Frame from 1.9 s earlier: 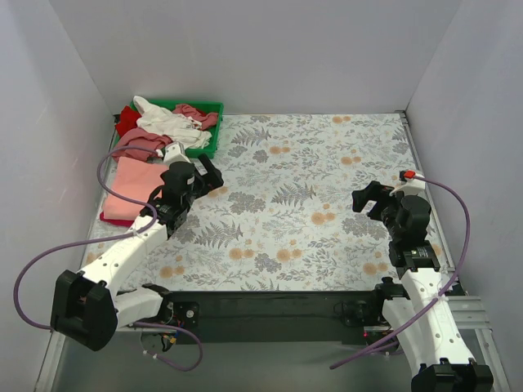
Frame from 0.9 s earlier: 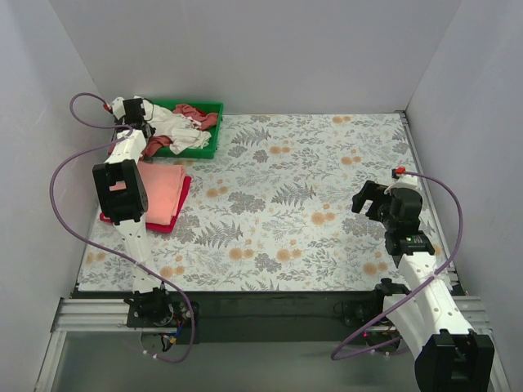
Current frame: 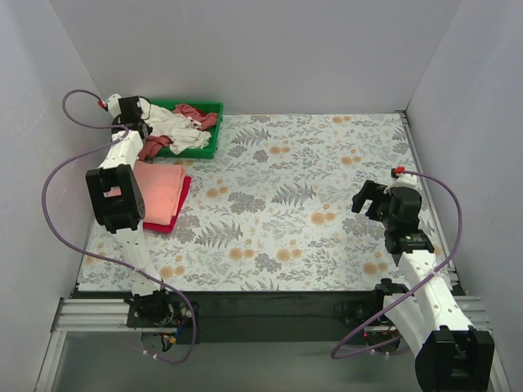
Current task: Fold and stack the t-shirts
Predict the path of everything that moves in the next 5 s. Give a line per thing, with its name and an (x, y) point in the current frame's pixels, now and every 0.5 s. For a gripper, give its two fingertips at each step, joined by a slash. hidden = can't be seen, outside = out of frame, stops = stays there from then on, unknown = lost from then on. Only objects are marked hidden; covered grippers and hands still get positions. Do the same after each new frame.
dusty rose t-shirt: (160, 133) (160, 133) (152, 124) (148, 90) (165, 72) (232, 111) (281, 175) (297, 211) stops
white t-shirt: (172, 126) (172, 126) (174, 131) (178, 131) (181, 137) stops
robot's left gripper: (137, 138)/(142, 133) (140, 140)/(141, 138) (129, 103)/(131, 102) (121, 21)/(122, 20) (139, 11)/(140, 10) outside (278, 19)/(279, 21) (261, 137)/(263, 136) (225, 155)/(249, 148) (238, 172)/(263, 167) (251, 168)/(255, 167)
robot's right gripper: (355, 196)/(381, 202) (355, 196)/(381, 202) (355, 195)/(382, 201) (356, 194)/(383, 199) (356, 193)/(382, 197) (354, 193)/(381, 197) (357, 191)/(384, 196) (347, 199)/(372, 202) (323, 222)/(347, 222) (333, 205)/(360, 208) (328, 201)/(353, 202)

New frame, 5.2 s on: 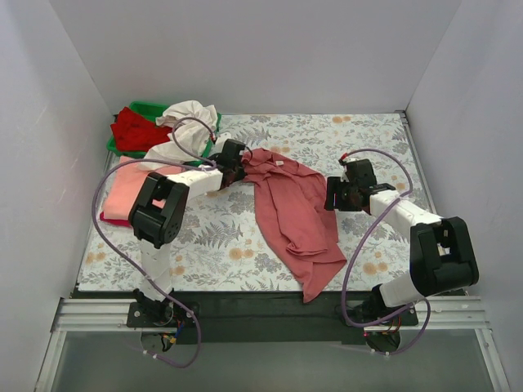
dusty rose t-shirt: (296, 214) (293, 215) (303, 187) (288, 139) (294, 189) (290, 193) (278, 180) (279, 179) (286, 174) (292, 169) (288, 178)
robot's left gripper: (237, 174)/(239, 174) (233, 170)/(235, 169) (215, 122)/(217, 121) (150, 114)/(153, 114) (185, 91)/(188, 90) (220, 182)/(242, 173) (235, 173)/(256, 165) (242, 210)/(264, 202) (247, 186)/(270, 178) (268, 149)/(289, 143) (255, 159)/(279, 155)
robot's right gripper: (325, 206)/(342, 207) (327, 213)/(327, 213) (367, 148)/(367, 148) (471, 113)/(471, 113) (475, 82)/(475, 82) (364, 138)/(390, 137) (335, 166)/(361, 166) (326, 144)/(350, 142) (331, 152)/(353, 152) (326, 199)/(348, 204) (313, 213)/(338, 216)

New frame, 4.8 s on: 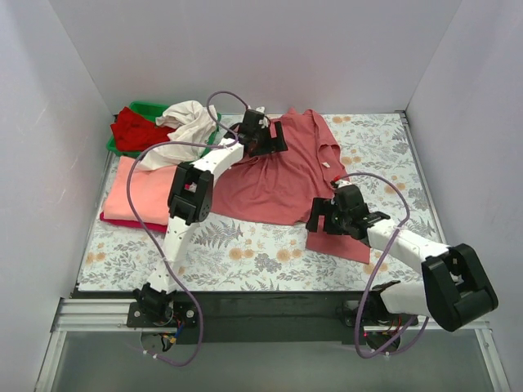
dusty rose t-shirt: (288, 178) (288, 178) (288, 178) (288, 178) (288, 178) (288, 178) (288, 177) (298, 146) (325, 132) (318, 172) (315, 194)
robot's left gripper: (265, 154)/(287, 150) (219, 182)/(245, 173) (201, 225)/(220, 213) (212, 218)/(214, 216) (210, 219)/(212, 218) (208, 215)/(210, 214) (208, 213)/(210, 212) (200, 135)/(202, 134) (166, 63)/(168, 62) (127, 82)/(128, 83) (180, 94)/(182, 94)
robot's right gripper: (307, 225)/(330, 227) (328, 209)/(355, 214) (334, 225)/(361, 230) (341, 227)/(368, 234) (348, 238)/(373, 247) (348, 250)/(364, 256) (356, 242)/(356, 242) (402, 141)/(402, 141) outside outside (505, 59)/(505, 59)

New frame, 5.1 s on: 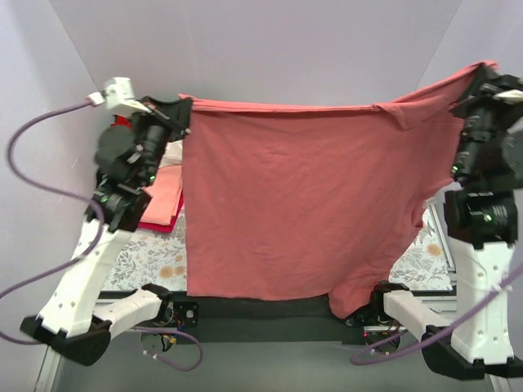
dusty rose t-shirt: (315, 196) (309, 190) (306, 186) (306, 186) (305, 187) (306, 189) (306, 193) stops
robot's left gripper: (188, 99)/(190, 99) (209, 126)/(210, 125) (227, 115)/(229, 114) (230, 118)/(231, 117) (230, 117)/(231, 116) (228, 130)/(230, 130) (223, 127)/(225, 127) (222, 144)/(224, 144) (212, 151)/(229, 145) (223, 144)/(244, 139) (230, 153)/(250, 147)
robot's right gripper: (483, 63)/(483, 63) (402, 89)/(402, 89) (381, 97)/(381, 97) (373, 101)/(373, 101) (360, 101)/(360, 101) (366, 112)/(366, 112) (369, 131)/(369, 131) (371, 162)/(371, 162) (357, 182)/(371, 186) (352, 164)/(376, 170) (355, 159)/(377, 166)

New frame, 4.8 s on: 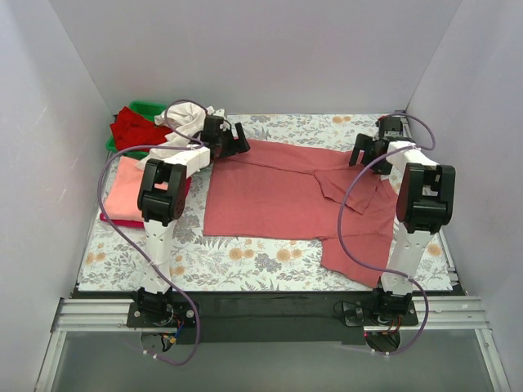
dusty rose t-shirt: (304, 199) (311, 193) (318, 182) (320, 180) stops
robot's left gripper: (230, 153)/(250, 148) (233, 151)/(252, 144) (239, 144)/(257, 137) (244, 145)/(264, 139) (232, 174)/(257, 167) (215, 229)/(237, 218) (224, 223)/(235, 217) (230, 219)/(231, 218) stops
robot's right gripper: (351, 165)/(374, 172) (361, 150)/(382, 157) (366, 134)/(386, 140) (372, 133)/(394, 140) (378, 169)/(404, 178) (376, 208)/(401, 222) (372, 209)/(396, 223) (373, 212)/(395, 228) (356, 236)/(374, 254) (366, 239)/(372, 246) (373, 240)/(373, 240)

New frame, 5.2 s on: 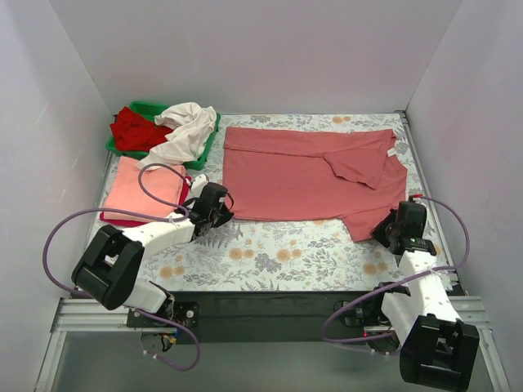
dusty rose t-shirt: (317, 177) (315, 172) (313, 164) (312, 160) (311, 157) (309, 157) (309, 157) (309, 157) (309, 157) (309, 158) (305, 168)
robot's left gripper: (227, 214)/(229, 213) (229, 196)/(230, 195) (227, 179)/(229, 178) (228, 164)/(229, 163) (227, 159)/(231, 156) (222, 151)/(243, 141) (238, 167)/(258, 158) (236, 170)/(257, 160) (237, 169)/(258, 161) (242, 157)/(264, 151) (252, 191)/(275, 187)
robot's right gripper: (374, 231)/(374, 231) (375, 199)/(375, 199) (373, 172)/(373, 172) (369, 148)/(369, 148) (363, 140)/(363, 140) (350, 125)/(371, 134) (341, 142)/(363, 150) (345, 134)/(365, 142) (355, 125)/(377, 132) (347, 168)/(368, 178) (341, 149)/(361, 157)

